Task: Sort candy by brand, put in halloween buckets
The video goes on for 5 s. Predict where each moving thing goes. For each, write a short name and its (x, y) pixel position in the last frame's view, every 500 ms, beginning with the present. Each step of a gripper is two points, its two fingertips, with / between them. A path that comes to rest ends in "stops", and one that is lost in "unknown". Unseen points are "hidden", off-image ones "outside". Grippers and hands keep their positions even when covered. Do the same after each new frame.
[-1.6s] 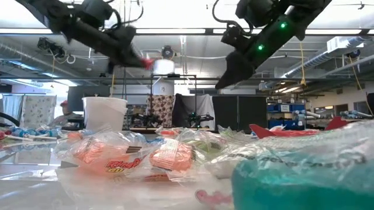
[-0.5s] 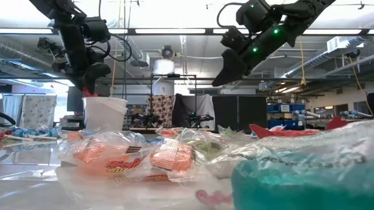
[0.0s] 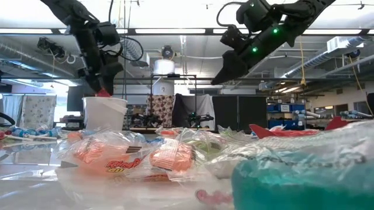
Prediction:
red wrapped candy: (297, 132) (297, 132) (297, 132) (297, 132) (297, 132) (297, 132) (297, 132) (297, 132) (301, 136) (264, 108) (214, 79)
robot's left gripper: (101, 95)/(112, 95) (95, 87)/(107, 88) (126, 71)/(134, 69) (125, 56)/(129, 50) (125, 74)/(127, 68) (121, 87)/(122, 82) (132, 90)/(131, 84) (141, 90)/(138, 84) (143, 86)/(140, 82) (141, 89)/(139, 83) (148, 68)/(144, 58)
robot's right gripper: (212, 85)/(214, 84) (226, 105)/(228, 103) (224, 102)/(226, 100) (216, 90)/(218, 93) (230, 104)/(231, 105) (247, 101)/(249, 104) (273, 88)/(262, 94) (297, 69)/(266, 83) (322, 123)/(268, 133) (272, 146)/(263, 146) (184, 61)/(184, 60)

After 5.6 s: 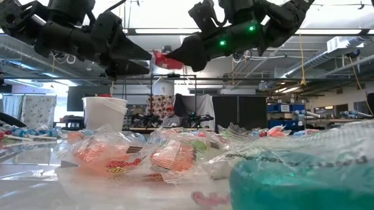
red wrapped candy: (168, 60) (167, 58) (159, 57) (142, 57) (123, 70) (102, 93) hidden hidden hidden hidden hidden
robot's left gripper: (150, 71)/(152, 57) (164, 59)/(166, 45) (168, 54)/(169, 50) (153, 53)/(153, 52) (110, 62)/(112, 62) (101, 97)/(103, 97) (109, 106)/(110, 106) (103, 104)/(106, 104) (95, 80)/(99, 78) (77, 72)/(80, 68) (12, 94)/(9, 88)
robot's right gripper: (161, 59)/(162, 58) (160, 53)/(161, 52) (162, 52)/(164, 51) (167, 59)/(172, 58) (170, 65)/(174, 64) (173, 75)/(176, 73) (173, 83)/(176, 81) (175, 88)/(178, 87) (175, 89)/(178, 88) (176, 94)/(178, 92) (179, 98)/(181, 97)

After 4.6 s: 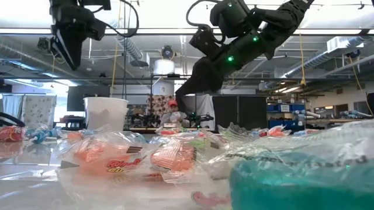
orange candy in clear wrapper: (72, 135) (72, 135) (72, 135) (72, 135) (72, 135) (72, 135) (72, 135) (71, 135) (120, 106) (165, 88) (171, 89)
robot's left gripper: (74, 71)/(76, 67) outside (8, 85)/(5, 80) (55, 93)/(62, 94) (42, 108)/(54, 113) (41, 115)/(54, 121) (40, 131)/(53, 136) (62, 128)/(64, 129) (117, 103)/(118, 102) (160, 89)/(160, 87) (170, 86)/(170, 85)
robot's right gripper: (177, 94)/(178, 93) (179, 98)/(181, 97) (179, 98)/(181, 97) (179, 99)/(181, 98) (183, 103)/(184, 102) (183, 104)/(184, 102) (184, 105)/(185, 103) (184, 105)/(186, 104) (181, 90)/(182, 89) (179, 82)/(181, 81) (179, 82)/(180, 81)

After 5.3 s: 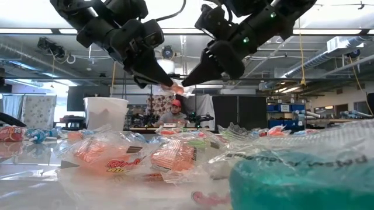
orange candy in clear wrapper: (175, 89) (240, 85) (349, 54) hidden hidden hidden hidden hidden hidden hidden hidden
robot's left gripper: (172, 84)/(172, 83) (172, 89)/(173, 84) (173, 88)/(174, 84) (174, 87)/(174, 83) (172, 89)/(174, 85) (170, 92)/(170, 88) (170, 91)/(170, 87) (170, 92)/(170, 88) (170, 91)/(170, 87) (170, 91)/(170, 88) (166, 95)/(166, 92)
robot's right gripper: (186, 87)/(186, 87) (253, 74)/(252, 74) outside outside outside (296, 46)/(299, 47) (260, 84)/(265, 84) (255, 124)/(259, 122) (259, 137)/(263, 136) (268, 120)/(268, 120) (304, 85)/(304, 85)

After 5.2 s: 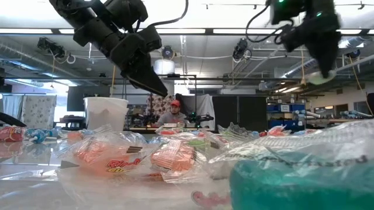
red candy in clear wrapper: (276, 131) (276, 131) (276, 131) (276, 131) (276, 131) (276, 131) (276, 132) (275, 133) (278, 127) (297, 95) (311, 69)
robot's left gripper: (167, 95)/(166, 92) (173, 88)/(172, 85) (171, 90)/(171, 86) (171, 91)/(171, 87) (169, 92)/(170, 88) (165, 95)/(165, 91) (165, 95)/(165, 90) (164, 96)/(163, 92) (164, 96)/(163, 92) (161, 99)/(161, 95) (159, 99)/(159, 95)
robot's right gripper: (329, 77)/(329, 77) outside outside outside (305, 78)/(311, 76) (302, 114)/(307, 111) (273, 125)/(278, 123) (271, 133)/(280, 131) (274, 133)/(274, 133) (282, 104)/(282, 104) (332, 62)/(332, 62)

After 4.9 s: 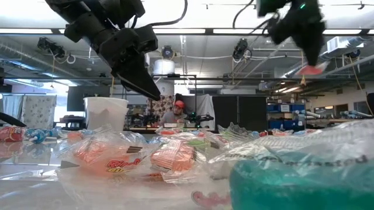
pink candy in clear wrapper: (281, 134) (281, 134) (281, 134) (281, 134) (281, 134) (281, 134) (281, 134) (281, 134) (280, 131) (277, 124) (275, 119)
robot's left gripper: (159, 99)/(159, 95) (158, 99)/(158, 94) (158, 97)/(158, 92) (165, 95)/(166, 90) (169, 123)/(170, 122) (160, 96)/(162, 95) (164, 92)/(165, 91) stops
robot's right gripper: (315, 67)/(315, 67) outside outside (321, 61)/(323, 61) (276, 98)/(279, 97) (282, 128)/(285, 126) (282, 130)/(286, 128) (277, 131)/(278, 130) (279, 133)/(284, 131) (280, 135)/(280, 135) (281, 107)/(281, 107)

